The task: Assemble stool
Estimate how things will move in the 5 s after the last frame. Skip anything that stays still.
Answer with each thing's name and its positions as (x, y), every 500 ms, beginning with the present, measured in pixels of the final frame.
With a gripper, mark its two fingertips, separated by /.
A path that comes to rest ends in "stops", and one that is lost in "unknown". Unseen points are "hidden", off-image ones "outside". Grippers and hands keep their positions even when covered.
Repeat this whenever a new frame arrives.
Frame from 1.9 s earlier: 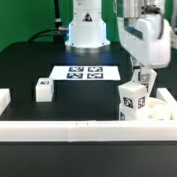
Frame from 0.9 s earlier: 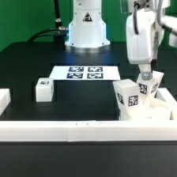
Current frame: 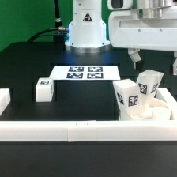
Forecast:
white stool leg with tags: (129, 99) (129, 99) (129, 99) (129, 99) (128, 99) (127, 98) (126, 95) (124, 92) (126, 90) stops
white stool leg with tags: (149, 88) (149, 88) (149, 88) (148, 88) (148, 88) (148, 89) (149, 89) (150, 90) (152, 90) (153, 90) (154, 90)
gripper: (142, 70)/(172, 73) (136, 72)/(170, 72) (139, 77)/(164, 72) (137, 80)/(156, 74) (141, 79)/(151, 76) (139, 78)/(153, 77) (142, 78)/(159, 79) (144, 77)/(158, 79) (152, 77)/(156, 79) (157, 77)/(150, 79) (159, 77)/(150, 80)

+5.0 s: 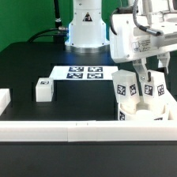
white stool leg with tags: (154, 90) (154, 90) (154, 90) (154, 90) (154, 90) (154, 90) (154, 90) (153, 92) (154, 92) (156, 92) (159, 92)
gripper: (159, 77)/(150, 80) (161, 66)/(157, 70) (158, 63)/outside (152, 65)/outside (155, 67)/outside (150, 75)/(169, 68) (146, 81)/(160, 73) (148, 80)/(157, 76) (146, 79)/(160, 77) (148, 76)/(165, 78) (154, 75)/(167, 79)

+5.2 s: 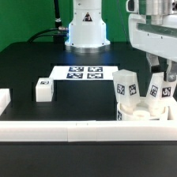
gripper: (157, 75)/(167, 79) (141, 64)/(162, 69) (123, 57)/(145, 62) (87, 60)/(110, 63) (65, 66)/(90, 69) (49, 70)/(82, 71) (27, 76)/(58, 75) (20, 81)/(51, 80) (24, 83)/(54, 82) (31, 82)/(59, 80) (31, 91)/(58, 90)

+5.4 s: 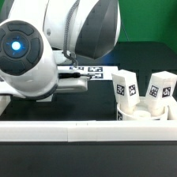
white stool leg with tags: (45, 89) (46, 89) (61, 76) (70, 69) (72, 73) (76, 72) (99, 73) (115, 76) (139, 76) (144, 79) (147, 81)
gripper: (33, 91)/(55, 90) (37, 91)/(51, 90) (60, 69)/(75, 69) (61, 73)/(77, 74) (66, 67)/(83, 67) (71, 63)/(88, 63) (81, 62)/(99, 64) (104, 64)/(124, 65) (132, 65)/(151, 64) (136, 69)/(154, 68) (137, 72)/(156, 72)

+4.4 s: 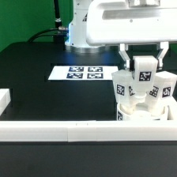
white stool leg with tags: (144, 79) (148, 81) (146, 84) (145, 89) (144, 93) (146, 93) (148, 91) (151, 90) (151, 90) (147, 94) (146, 98)
gripper: (134, 68)/(153, 68) (138, 71)/(157, 71) (136, 74)/(155, 74) (135, 81)/(154, 81) (136, 83)/(155, 83) (135, 83)/(154, 83) (138, 83)/(157, 83) (139, 83)/(158, 82) (143, 81)/(161, 81) (137, 83)/(156, 83) (138, 89)/(156, 89)

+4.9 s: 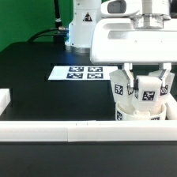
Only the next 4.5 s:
white stool leg with tags: (124, 90) (124, 90) (124, 90) (124, 90) (124, 90) (124, 90) (124, 90) (124, 90) (125, 94) (126, 96)
white stool leg with tags: (158, 90) (158, 90) (158, 90) (158, 90) (158, 90) (158, 90) (158, 90) (158, 89) (152, 87) (151, 87)
white stool leg with tags: (146, 98) (145, 100) (144, 102) (144, 102) (144, 102) (144, 102) (145, 101) (146, 101) (152, 100) (153, 101)
round white stool seat: (141, 112) (141, 112) (141, 112) (141, 112) (141, 112) (141, 112) (141, 112) (141, 112) (144, 113) (145, 113)
gripper: (137, 88)/(156, 88) (133, 90)/(160, 90) (126, 81)/(163, 81) (125, 81)/(162, 80) (133, 80)/(170, 78) (129, 84)/(166, 82) (134, 88)/(161, 87) (137, 88)/(156, 87) (143, 86)/(160, 88) (147, 85)/(157, 89)

